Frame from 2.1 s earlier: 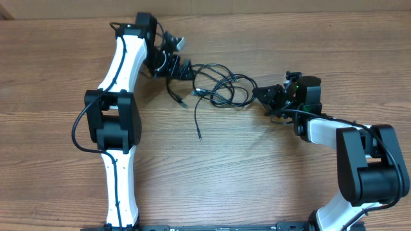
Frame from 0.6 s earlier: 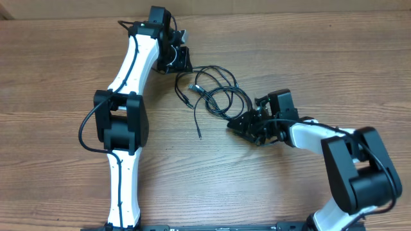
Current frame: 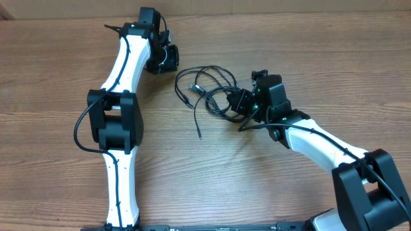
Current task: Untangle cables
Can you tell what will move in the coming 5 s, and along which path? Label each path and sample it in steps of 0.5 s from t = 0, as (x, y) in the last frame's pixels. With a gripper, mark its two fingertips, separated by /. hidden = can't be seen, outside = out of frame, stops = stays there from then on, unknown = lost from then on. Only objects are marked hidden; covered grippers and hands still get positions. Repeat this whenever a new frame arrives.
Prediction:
tangled black cables: (213, 95) (209, 95) (208, 96) (210, 99) (214, 100) (217, 101) (221, 102) (222, 102) (223, 102) (223, 102) (226, 98)
robot's left gripper: (176, 69)/(176, 69) (175, 69)/(175, 69) (176, 71)/(178, 71) (192, 71)/(199, 73) (217, 87)/(223, 94) (214, 86)/(224, 98) (202, 93)/(210, 104) (216, 94)/(220, 104) (229, 98)/(232, 111) (232, 115)/(233, 116) (237, 104)/(237, 104)
robot's right gripper: (230, 97)/(230, 97) (225, 117)/(225, 117) (210, 131)/(210, 131) (231, 111)/(234, 113) (241, 112)/(246, 116) (244, 106)/(252, 112) (253, 105)/(261, 112) (246, 100)/(254, 110) (259, 112)/(270, 125) (255, 112)/(263, 121) (251, 108)/(259, 117)

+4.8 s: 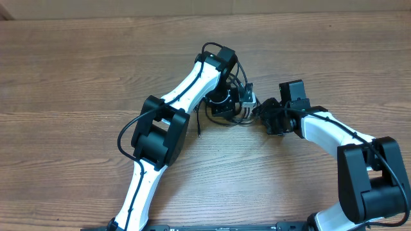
tangled black cables: (223, 102) (229, 92) (227, 83) (219, 77) (211, 73) (208, 73) (216, 78) (223, 83) (221, 82) (218, 82) (223, 83)
robot's left gripper: (230, 117)/(230, 117) (236, 96)/(236, 97) (228, 85)/(228, 85) (225, 78)/(225, 78) (217, 59)/(217, 59) (215, 50)/(215, 50) (227, 52)/(227, 52) (238, 56)/(238, 56) (237, 56)/(237, 56) (237, 56)/(237, 56) (243, 59)/(243, 59)
robot's right gripper: (255, 112)/(263, 120) (243, 103)/(249, 111) (242, 91)/(247, 99) (235, 77)/(244, 92) (237, 80)/(243, 91) (227, 84)/(234, 94) (223, 83)/(233, 92) (221, 79)/(233, 86) (223, 73)/(235, 79) (217, 75)/(229, 80) (222, 70)/(232, 77)

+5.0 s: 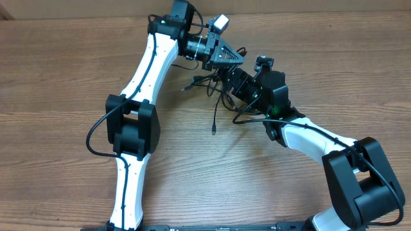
tangled black cables: (223, 83) (229, 84) (229, 89) (229, 89) (228, 89) (226, 89) (225, 89) stops
robot's left gripper: (243, 59)/(243, 59) (244, 59)/(244, 59) (241, 61)/(241, 61) (240, 62)/(240, 61) (236, 64)/(236, 64) (225, 66)/(225, 66) (220, 66)/(220, 66) (217, 66)/(217, 66) stops
robot's right gripper: (222, 70)/(232, 77) (230, 78)/(232, 79) (236, 86)/(236, 86) (236, 88)/(236, 88) (236, 88)/(236, 88) (236, 88)/(236, 88) (234, 89)/(234, 89) stops

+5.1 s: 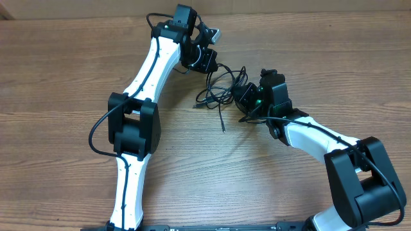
tangled black cables: (223, 90) (220, 90) (224, 93) (230, 94) (238, 96) (249, 105) (254, 108) (254, 108) (254, 108) (254, 108) (253, 101)
robot's left gripper: (216, 69)/(216, 69) (213, 70)/(213, 70) (211, 70)/(211, 70) (210, 71)/(212, 72) (210, 72)/(212, 73) (210, 72)/(213, 73) (206, 68)/(223, 77) (218, 71)/(232, 77) (223, 72)/(239, 83) (208, 73)/(228, 78) (213, 84)/(227, 85)
robot's right gripper: (234, 91)/(234, 91) (230, 89)/(230, 89) (231, 87)/(231, 87) (248, 91)/(248, 91) (276, 94)/(276, 94) (298, 125)/(298, 125) (297, 120)/(313, 143) (293, 121)/(310, 143) (287, 118)/(303, 138) (275, 117)/(293, 134) (277, 118)/(295, 135)

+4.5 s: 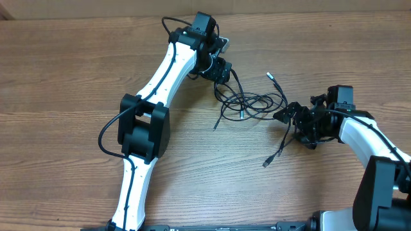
tangled black cables: (254, 108) (253, 101) (253, 94) (252, 87) (252, 87) (249, 89) (248, 87) (253, 86) (261, 90) (258, 100) (258, 103)
robot's left gripper: (208, 73)/(228, 78) (213, 84)/(227, 85) (229, 83)/(229, 83) (248, 43)/(248, 43) (248, 50)/(248, 50) (245, 53)/(245, 53) (242, 50)/(242, 50) (254, 43)/(254, 43) (257, 46)/(257, 47) (219, 39)/(220, 39) (199, 35)/(211, 38)
robot's right gripper: (275, 117)/(293, 134) (277, 118)/(295, 135) (277, 119)/(296, 136) (277, 118)/(295, 137) (275, 119)/(294, 137) (281, 125)/(287, 131) (265, 96)/(271, 103) (259, 84)/(264, 95) (265, 110)/(267, 113) (275, 112)/(275, 112) (277, 112)/(277, 112)

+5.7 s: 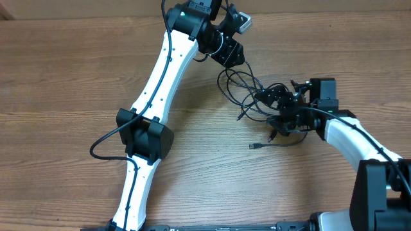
tangled black cables: (260, 103) (260, 103) (260, 103) (260, 103) (260, 103) (260, 103) (260, 103) (263, 102) (271, 99) (272, 85) (265, 79)
robot's left gripper: (233, 55)/(242, 60) (245, 62)/(252, 72) (262, 79)/(268, 93) (274, 111)/(276, 126) (277, 115)/(278, 128) (272, 122)/(273, 131) (273, 125)/(273, 125) (274, 111)/(274, 111) (275, 69)/(275, 69) (270, 36)/(270, 36) (268, 30)/(268, 30)
robot's right gripper: (257, 98)/(267, 119) (277, 103)/(284, 127) (293, 103)/(305, 126) (302, 102)/(314, 126) (302, 103)/(315, 127) (302, 104)/(314, 128) (302, 104)/(314, 128) (300, 116)/(304, 124) (283, 104)/(293, 122) (268, 96)/(276, 110) (254, 99)/(270, 114)

